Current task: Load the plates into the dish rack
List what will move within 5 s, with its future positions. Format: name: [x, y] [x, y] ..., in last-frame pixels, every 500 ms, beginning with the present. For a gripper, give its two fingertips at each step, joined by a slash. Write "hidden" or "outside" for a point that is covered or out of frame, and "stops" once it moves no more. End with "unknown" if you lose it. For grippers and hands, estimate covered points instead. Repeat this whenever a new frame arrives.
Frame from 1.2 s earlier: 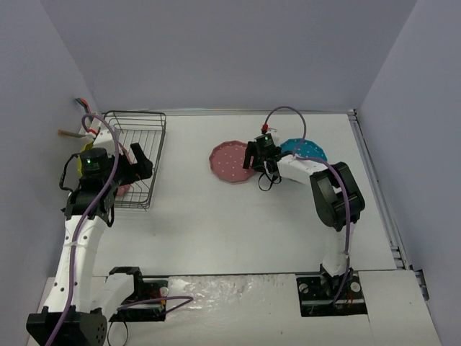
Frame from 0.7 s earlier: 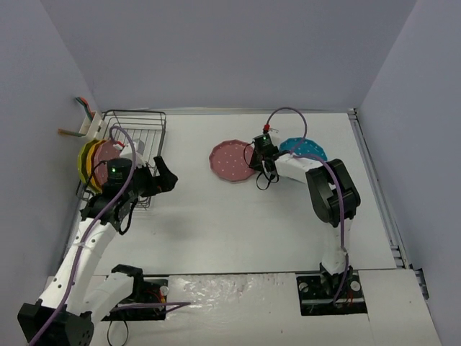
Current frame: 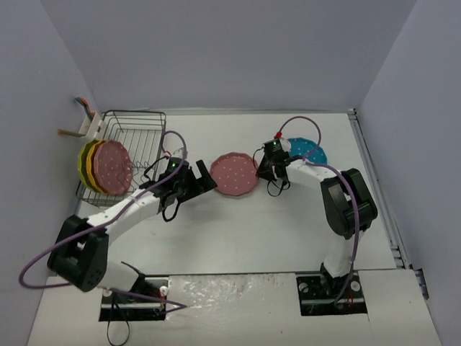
pink polka-dot plate: [234, 174] [233, 177] [234, 182] [235, 182] [233, 178] [231, 173] [221, 172] [187, 150] [144, 143] [119, 140] [120, 148]
robot's left gripper: [195, 195]/[217, 186] [208, 202]/[227, 190] [215, 197]/[231, 181] [218, 195]/[227, 184] [219, 188]/[221, 185] [212, 185]/[216, 183] [202, 174]/[207, 172] [158, 141]/[164, 141] [105, 133]/[112, 135] [103, 137]/[109, 139] [108, 141]/[113, 143]
robot's right gripper: [257, 175]/[259, 176] [256, 178]/[257, 179] [255, 185]/[256, 187] [255, 188]/[256, 189] [254, 187]/[255, 188] [246, 171]/[261, 183] [258, 154]/[277, 164] [269, 153]/[290, 159] [268, 162]/[290, 168] [269, 166]/[291, 171] [270, 167]/[292, 173]

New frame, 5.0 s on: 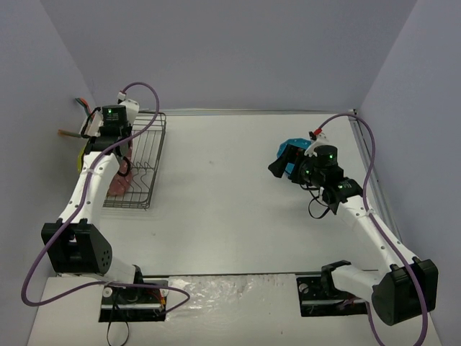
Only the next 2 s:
pink polka-dot plate: [120, 147] [122, 168] stops
robot's left gripper: [106, 139]/[112, 141] [113, 157]/[118, 159] [106, 154]/[116, 156] [93, 145]/[120, 146] [118, 159]/[147, 157]
robot's right gripper: [270, 166]/[292, 172] [269, 169]/[291, 175] [268, 171]/[290, 176] [274, 168]/[297, 175] [311, 161]/[330, 175]

